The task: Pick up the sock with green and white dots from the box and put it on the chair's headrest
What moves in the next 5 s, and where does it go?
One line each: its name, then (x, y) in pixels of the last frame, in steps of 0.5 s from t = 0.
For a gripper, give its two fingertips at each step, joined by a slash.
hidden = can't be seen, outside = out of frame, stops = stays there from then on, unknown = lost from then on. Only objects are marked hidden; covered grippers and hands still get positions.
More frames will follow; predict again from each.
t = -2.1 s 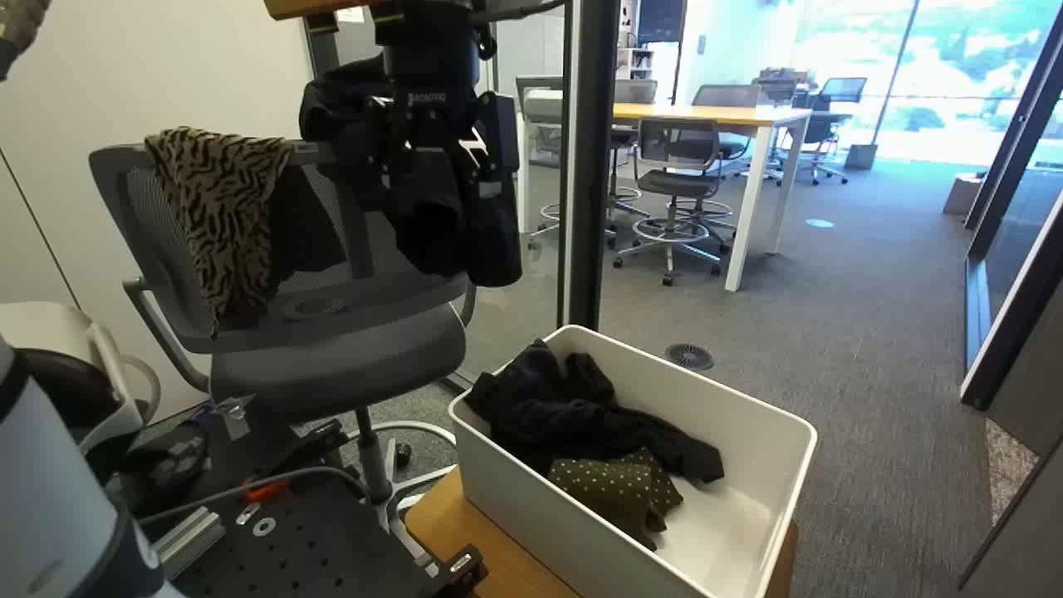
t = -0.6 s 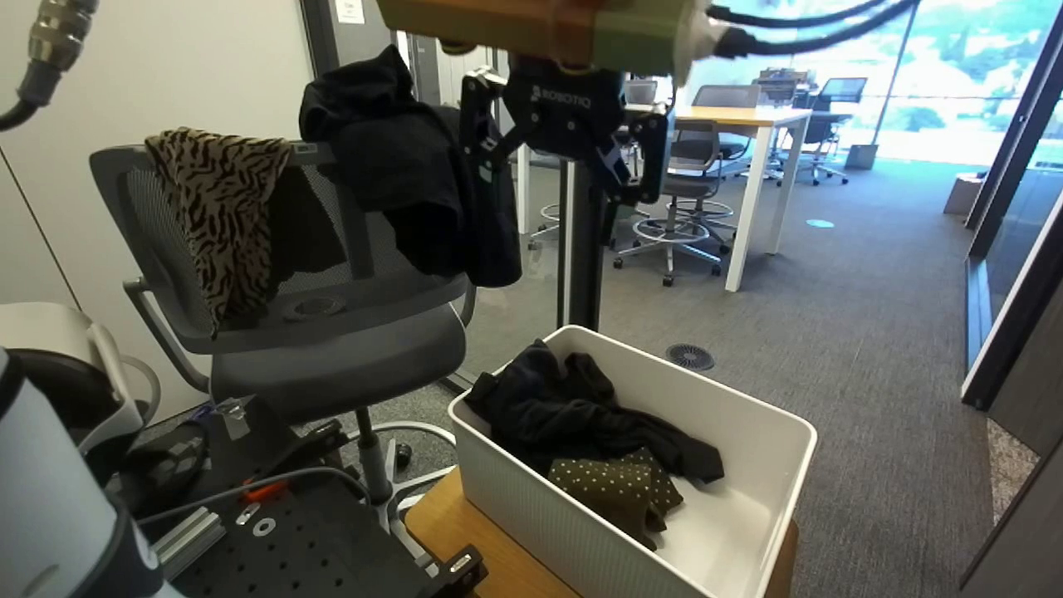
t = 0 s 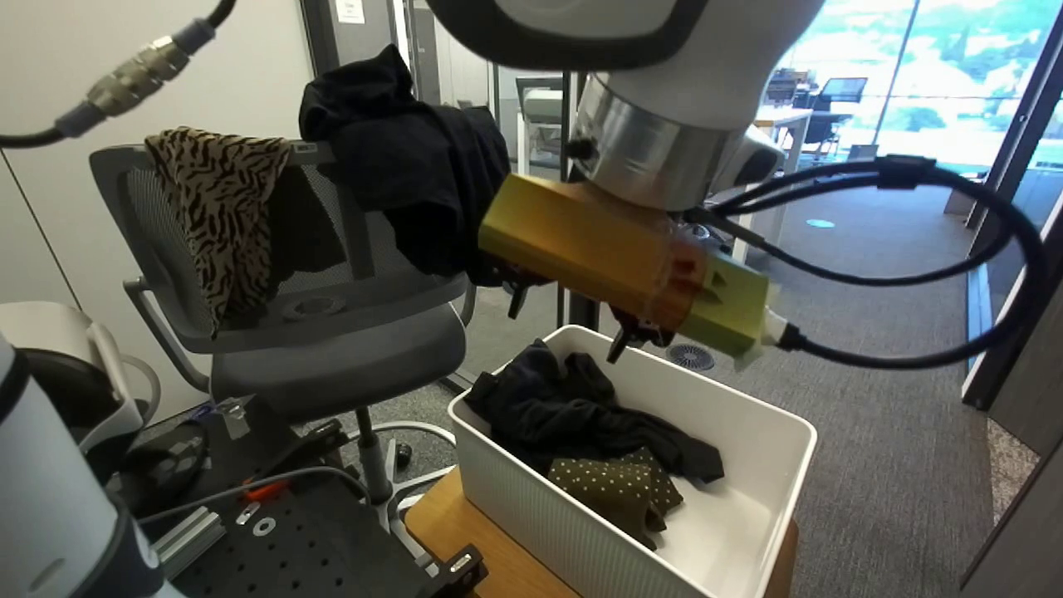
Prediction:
gripper: (608, 354)/(517, 316) (649, 411)/(566, 376) (673, 459)/(594, 427) (677, 494)/(603, 469) (669, 516)/(600, 495) (664, 530)/(597, 511) (664, 518)/(599, 499) (661, 514)/(597, 496) (660, 514)/(596, 496) (645, 512)/(606, 501) (627, 508)/(622, 507)

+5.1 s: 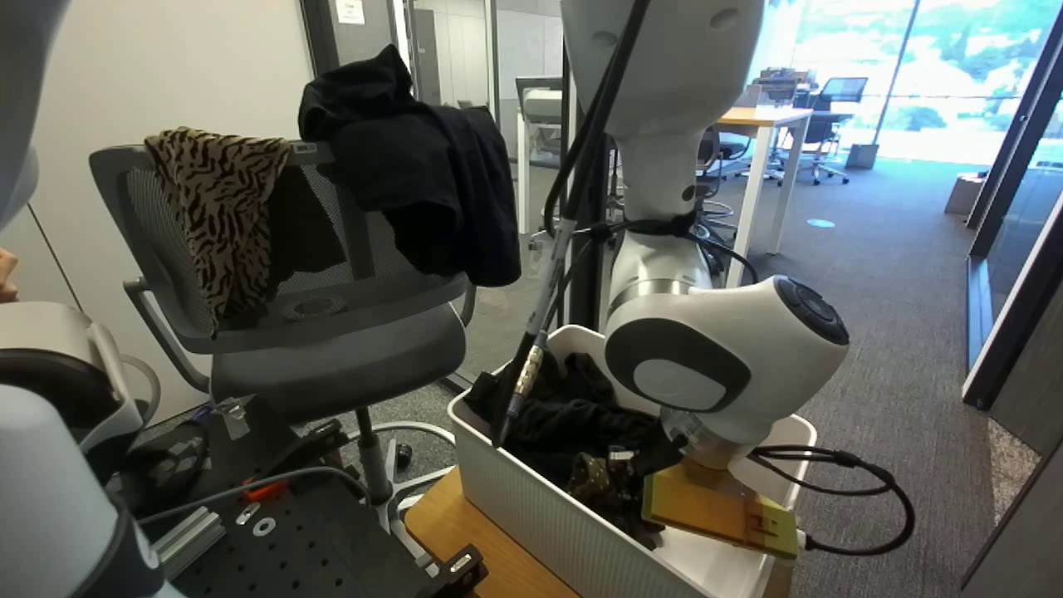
green sock with white dots: (623, 495) (622, 488) (628, 464) (610, 394) (523, 279) (427, 170) (326, 152) (249, 154) (255, 160) (261, 171) (264, 183)
gripper: (628, 508)/(623, 507) (627, 504)/(622, 503) (629, 444)/(624, 443) (636, 342)/(631, 340) (572, 195)/(566, 192) (413, 42)/(406, 37) (301, 10)/(294, 5) (225, 26)/(218, 21) (242, 36)/(236, 31) (238, 68)/(233, 64) (227, 88)/(223, 84)

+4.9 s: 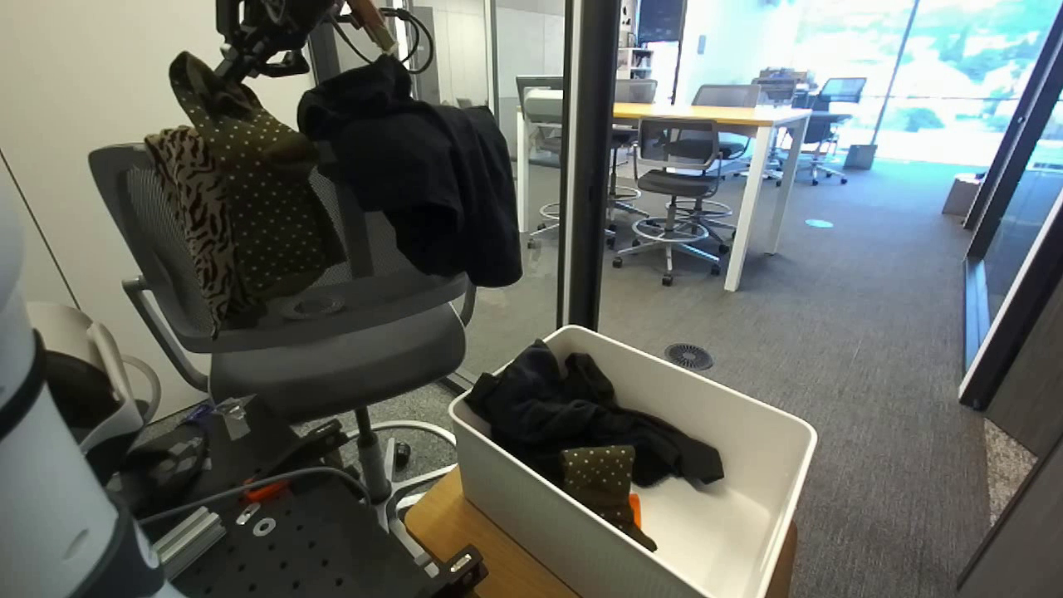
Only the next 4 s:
green sock with white dots: (264, 183) (266, 187) (263, 198) (258, 207) stops
gripper: (228, 86)/(224, 82) (228, 96)/(224, 92) (238, 104)/(222, 90) (266, 100)/(217, 55) (327, 6)/outside outside outside (339, 4)/outside (328, 20)/(228, 4)

